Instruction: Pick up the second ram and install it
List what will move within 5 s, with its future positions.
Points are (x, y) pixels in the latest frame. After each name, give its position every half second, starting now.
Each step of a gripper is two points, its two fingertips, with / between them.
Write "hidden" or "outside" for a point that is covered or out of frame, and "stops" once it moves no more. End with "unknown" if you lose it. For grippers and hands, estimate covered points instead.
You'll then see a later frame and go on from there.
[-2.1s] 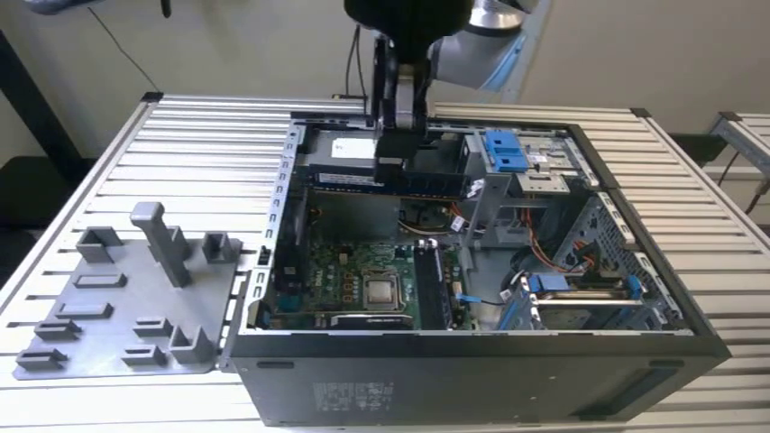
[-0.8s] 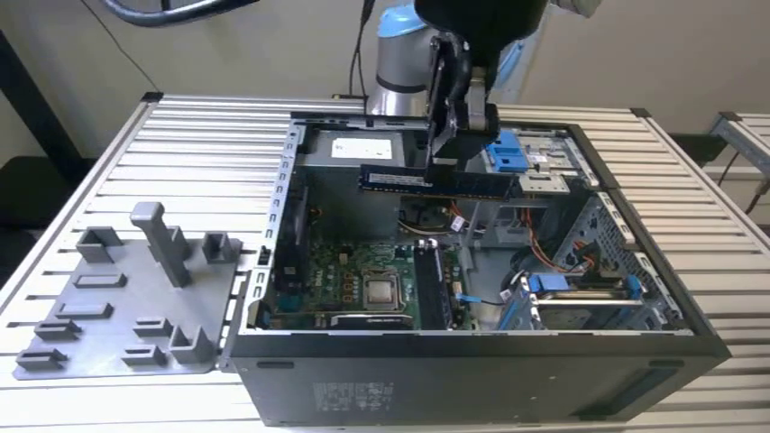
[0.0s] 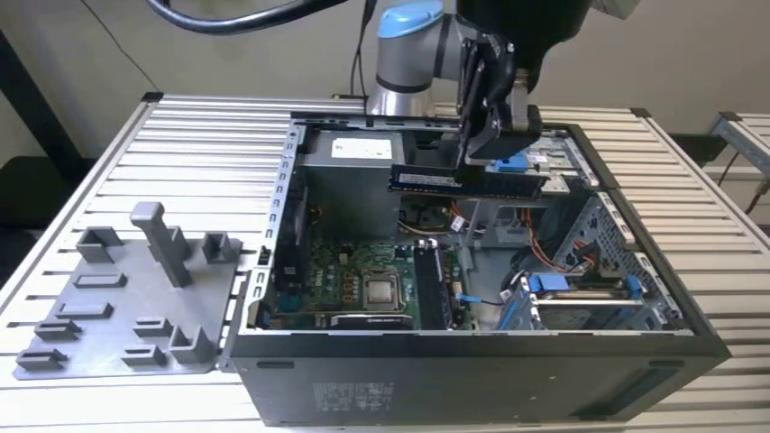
RAM stick with white label: (467, 183) (482, 183) (484, 183) (486, 183) (487, 183) (484, 177) (481, 172) (478, 162) (474, 154) (472, 148) (470, 142)
gripper: (466, 175)/(467, 178) (481, 175)/(482, 178) (481, 175)/(482, 178) (485, 176)/(486, 179) (485, 176)/(486, 179) (483, 171)/(484, 174) (480, 163)/(481, 166) (476, 153)/(477, 156) (472, 145)/(473, 147) (470, 139)/(471, 141) (468, 133)/(468, 136)

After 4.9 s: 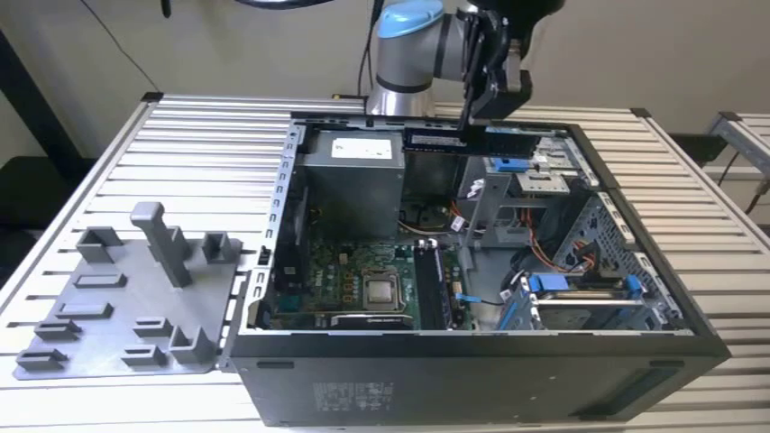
RAM stick with white label: (470, 143) (468, 139) (466, 135) (465, 132) stops

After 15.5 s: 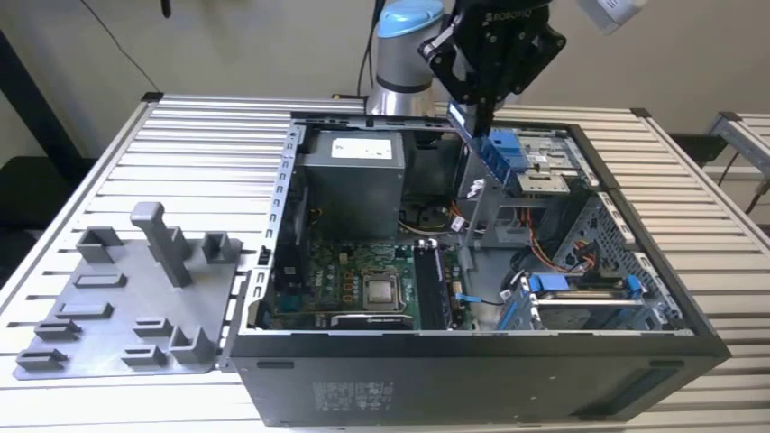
RAM stick with white label: (480, 143) (479, 144) (478, 145) (476, 147) (472, 147) (468, 148) (468, 149) stops

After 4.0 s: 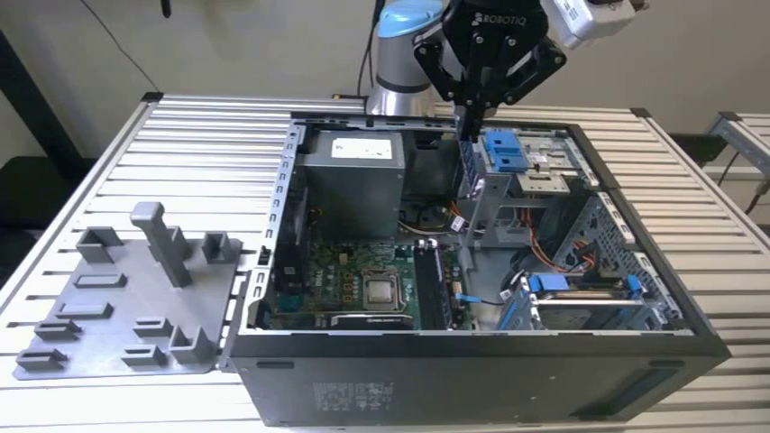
RAM stick with white label: (467, 149) (466, 152) (466, 154) (466, 158) (466, 162) (465, 166) (464, 170) stops
gripper: (468, 134)/(465, 134) (468, 134)/(465, 134) (467, 137)/(464, 137) (466, 142)/(463, 142) (465, 147)/(462, 147) (465, 151)/(462, 151) (464, 154)/(461, 154) (464, 155)/(461, 155) stops

